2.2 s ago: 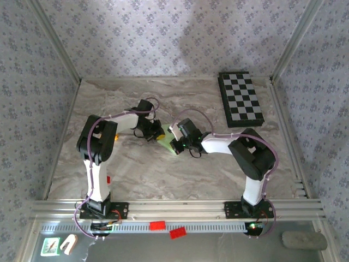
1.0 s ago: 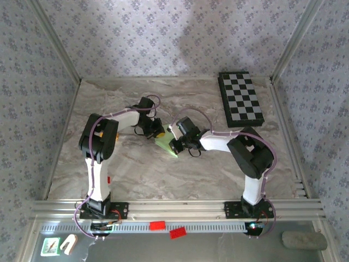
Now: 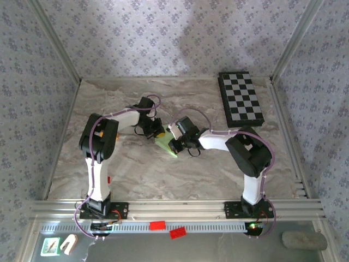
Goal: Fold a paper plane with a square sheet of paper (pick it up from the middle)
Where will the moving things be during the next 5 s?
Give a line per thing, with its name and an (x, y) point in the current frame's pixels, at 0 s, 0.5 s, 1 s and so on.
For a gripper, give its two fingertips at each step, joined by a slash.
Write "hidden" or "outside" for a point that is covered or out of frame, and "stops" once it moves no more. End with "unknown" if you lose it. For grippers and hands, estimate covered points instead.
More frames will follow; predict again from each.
robot's left gripper: (163, 135)/(164, 135) (164, 135)/(164, 135) (159, 132)/(161, 131) (156, 139)/(157, 137) (163, 140)/(164, 139) (162, 144)/(163, 142) (161, 145)/(162, 144) (161, 146)/(162, 145) (161, 146)/(162, 145) stops

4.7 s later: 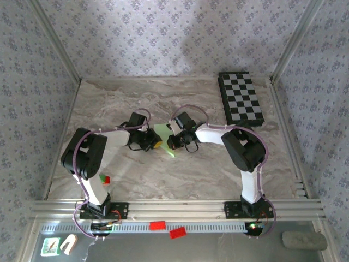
robot's right gripper: (170, 145)/(170, 145) (170, 145)/(170, 145) (170, 145)/(170, 145) (170, 145)/(170, 145) (169, 144)/(171, 143) (172, 137)/(175, 137) (171, 147)/(173, 147) (170, 149)/(172, 149) (170, 150)/(171, 150) stops

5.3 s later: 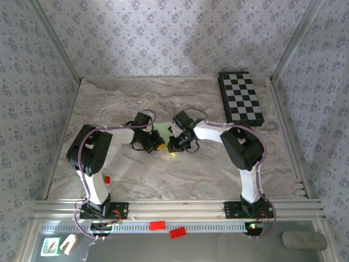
robot's left gripper: (164, 146)/(164, 146) (164, 146)/(164, 146) (164, 146)/(164, 146) (164, 146)/(164, 146) (164, 145)/(165, 144) (167, 143)/(168, 142) (165, 146)/(166, 146) (159, 142)/(160, 142) (151, 134)/(153, 134) (149, 134)/(155, 129) (156, 140)/(161, 134)
robot's right gripper: (170, 152)/(170, 152) (171, 153)/(171, 153) (176, 156)/(177, 156) (170, 148)/(171, 148) (171, 151)/(171, 151) (171, 151)/(172, 151) (171, 151)/(172, 151) (172, 152)/(172, 151) (172, 151)/(172, 151) (167, 140)/(169, 140) (169, 141)/(171, 141)

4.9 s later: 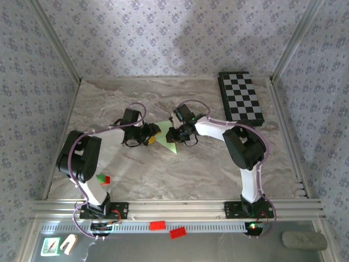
robot's right gripper: (168, 141)/(171, 141) (171, 141)/(173, 141) (171, 141)/(174, 141) (171, 141)/(174, 141) (171, 141)/(174, 142) (172, 141)/(174, 141) (171, 141)/(173, 142) (170, 138)/(174, 138) (176, 137)/(184, 136) (165, 140)/(173, 133) (166, 143)/(173, 135)

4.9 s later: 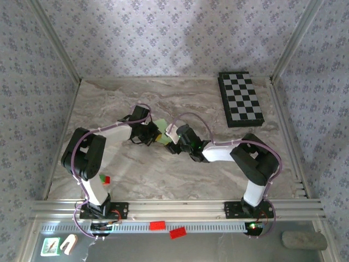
robot's left gripper: (160, 137)/(160, 136) (159, 137)/(160, 136) (159, 137)/(160, 136) (159, 137)/(160, 136) (159, 137)/(160, 136) (158, 134)/(159, 131) (147, 137)/(149, 132) (154, 140)/(156, 136) (155, 142)/(157, 138) stops
robot's right gripper: (167, 143)/(175, 135) (168, 145)/(173, 138) (166, 142)/(170, 136) (165, 142)/(170, 135) (165, 141)/(168, 136) (166, 140)/(168, 139) (165, 140)/(166, 140) (164, 141)/(165, 140) (164, 143)/(165, 142) stops

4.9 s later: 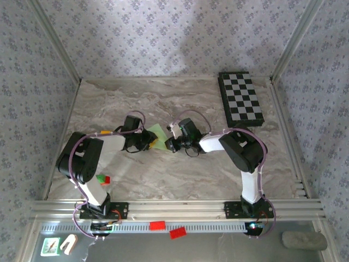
robot's left gripper: (155, 143)/(157, 139) (154, 141)/(157, 138) (154, 144)/(157, 139) (154, 144)/(159, 138) (154, 144)/(161, 137) (155, 140)/(161, 134) (156, 143)/(163, 136) stops

